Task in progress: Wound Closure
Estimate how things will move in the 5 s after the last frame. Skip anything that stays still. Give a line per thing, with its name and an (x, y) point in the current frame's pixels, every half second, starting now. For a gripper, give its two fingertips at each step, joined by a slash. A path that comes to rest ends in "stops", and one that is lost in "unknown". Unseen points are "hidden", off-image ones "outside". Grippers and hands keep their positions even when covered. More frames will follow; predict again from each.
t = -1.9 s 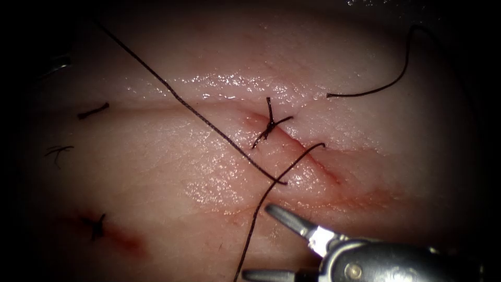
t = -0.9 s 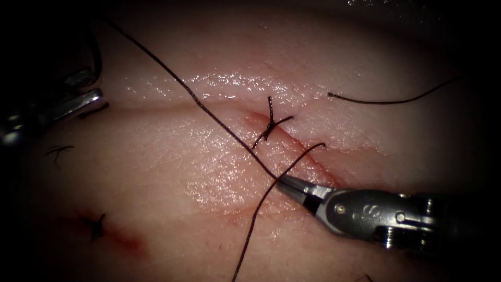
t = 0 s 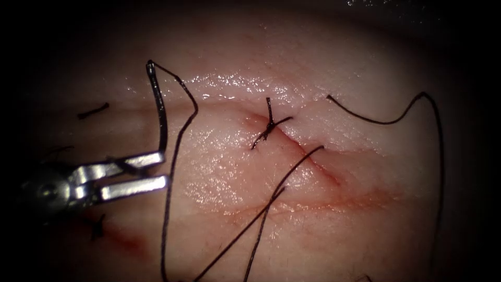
curved suture needle: (153, 125) (140, 118) (139, 114) (137, 110) (132, 92) (123, 79) hidden hidden hidden hidden hidden
long black suture thread: (278, 169) (254, 164) (253, 164) (252, 161) (257, 157) (276, 151) (285, 145) (282, 139) (271, 141) (265, 143) (270, 141)
left gripper: (164, 157)/(167, 182) (149, 149)/(155, 172) (149, 145)/(154, 168) (148, 138)/(152, 161) (142, 115)/(146, 135) (132, 100)/(136, 118) outside outside outside outside outside
right gripper: outside (214, 250)/(211, 255) (275, 198)/(255, 249) (274, 181)/(266, 202) (247, 220)/(244, 228) (218, 249)/(215, 256) (247, 227)/(238, 250) (308, 188)/(287, 240) (328, 182)/(302, 237) (315, 180)/(292, 231) (294, 161)/(268, 204)

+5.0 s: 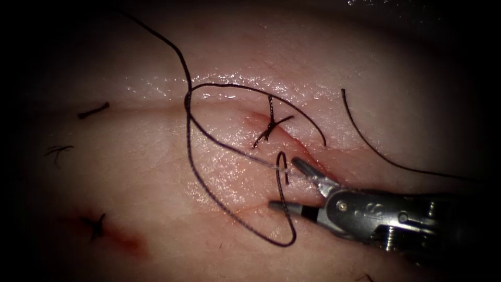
curved suture needle: hidden hidden hidden hidden (93, 56) (95, 58) (99, 62) (112, 69) (123, 79) (142, 89) (153, 97)
long black suture thread: (270, 141) (274, 152) (297, 154) (301, 159) (303, 159) (304, 158) (305, 159) (308, 162) (303, 161) (309, 158) (306, 150)
left gripper: outside outside (48, 48)/(52, 60) (53, 49)/(57, 61) (85, 68)/(90, 82) (95, 75)/(99, 91) (100, 80)/(104, 96) (116, 89)/(119, 106) (127, 100)/(131, 117) (145, 112)/(149, 129) (156, 121)/(160, 140)
right gripper: (294, 161)/(268, 204) (279, 195)/(275, 202) outside outside outside outside (312, 210)/(295, 260) (296, 183)/(280, 222) (277, 190)/(274, 198) (261, 222)/(257, 230) (224, 268)/(220, 276)

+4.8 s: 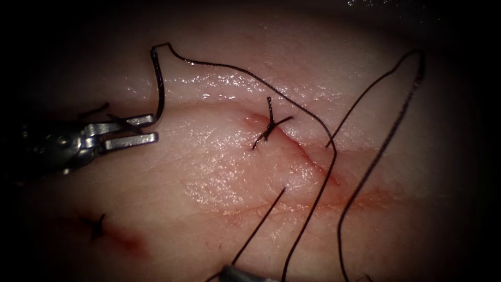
curved suture needle: (150, 96) (157, 100) (168, 102) (210, 65) (281, 26) (296, 13) (270, 37) (245, 62) (225, 74) (214, 73) (205, 72)
long black suture thread: (311, 154) (298, 142) (297, 141) (306, 131) (344, 139) (360, 138) (353, 135) (347, 132) (341, 129) (336, 127) (333, 125)
left gripper: (153, 119)/(157, 137) (162, 126)/(165, 145) (174, 128)/(177, 147) (220, 88)/(221, 109) (294, 52)/(294, 73) (305, 28)/(305, 54) (278, 56)/(277, 78) (250, 84)/(250, 102) (231, 97)/(230, 113) (221, 94)/(221, 109) (213, 92)/(213, 107)
right gripper: (224, 268)/(220, 276) outside outside outside outside outside outside outside outside outside (303, 165)/(280, 220)

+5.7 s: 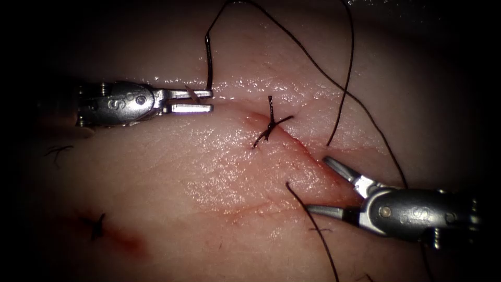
curved suture needle: (204, 74) (204, 74) (204, 74) (204, 75) (205, 76) (205, 76) (205, 76) (205, 76) (193, 78) stops
long black suture thread: (333, 125) (333, 125) (333, 125) (321, 127) (309, 128) (309, 125) (319, 127) (326, 124) (327, 121) (328, 121) (321, 125)
left gripper: (212, 94)/(212, 108) (211, 94)/(211, 108) (211, 95)/(211, 109) (212, 96)/(212, 111) (213, 98)/(213, 112) (214, 98)/(214, 112) (214, 98)/(214, 113) (214, 98)/(214, 112) (182, 67)/(188, 153) (174, 72)/(182, 164) (243, 112)/(248, 190)
right gripper: (325, 159)/(306, 208) (291, 165)/(272, 215) (283, 190)/(279, 200) outside outside (196, 270)/(194, 277) (276, 213)/(260, 273) (366, 205)/(340, 259) (387, 201)/(350, 251) (395, 193)/(353, 258) (332, 233)/(313, 281)

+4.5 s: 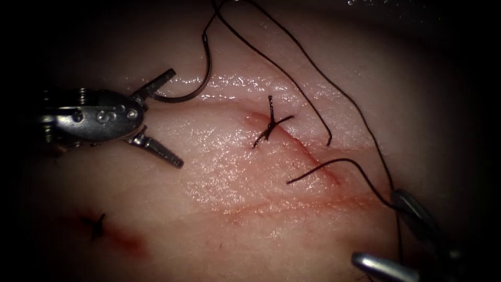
long black suture thread: (328, 121) (321, 125) (320, 125) (321, 125) (319, 126) (311, 130) (305, 132) (306, 132) (311, 135) (313, 141) (317, 141)
left gripper: (174, 72)/(182, 164) (243, 112)/(248, 190) (305, 146)/(302, 219) (340, 180)/(330, 238) (331, 205)/(329, 215) (287, 218)/(286, 229) (256, 238)/(255, 249) (242, 250)/(239, 265) (201, 214)/(191, 270) (155, 142)/(144, 230) (186, 95)/(188, 133)
right gripper: (395, 193)/(353, 258) (332, 233)/(313, 281) (331, 226)/(315, 281) (334, 216)/(317, 280) (332, 215)/(318, 280) (331, 203)/(309, 261) (301, 177)/(278, 226) (279, 172)/(264, 202) (272, 199)/(267, 207) (248, 234)/(243, 240) (217, 281)/(214, 281)

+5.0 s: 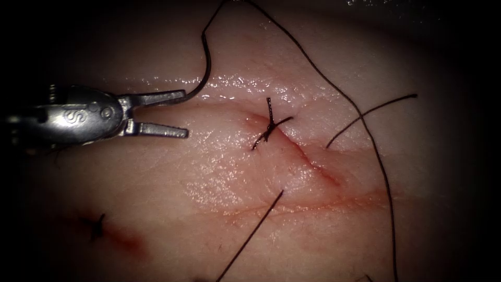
long black suture thread: (317, 141) (315, 142) (310, 142) (307, 142) (304, 142) (301, 143) (304, 143) stops
left gripper: (186, 95)/(188, 133) (214, 105)/(216, 131) (283, 134)/(284, 147) (311, 157)/(311, 165) (309, 170)/(308, 177) (304, 171)/(304, 178) (299, 172)/(299, 179) (291, 169)/(291, 177) (289, 167)/(289, 175) (267, 174)/(266, 201) (208, 200)/(209, 268)
right gripper: (217, 281)/(214, 281) outside (336, 266)/(325, 281) (362, 204)/(343, 228) (378, 135)/(353, 163) (355, 119)/(335, 139) (348, 120)/(343, 126) (363, 103)/(357, 110) (379, 94)/(373, 101) (397, 93)/(362, 125) (418, 130)/(385, 167)

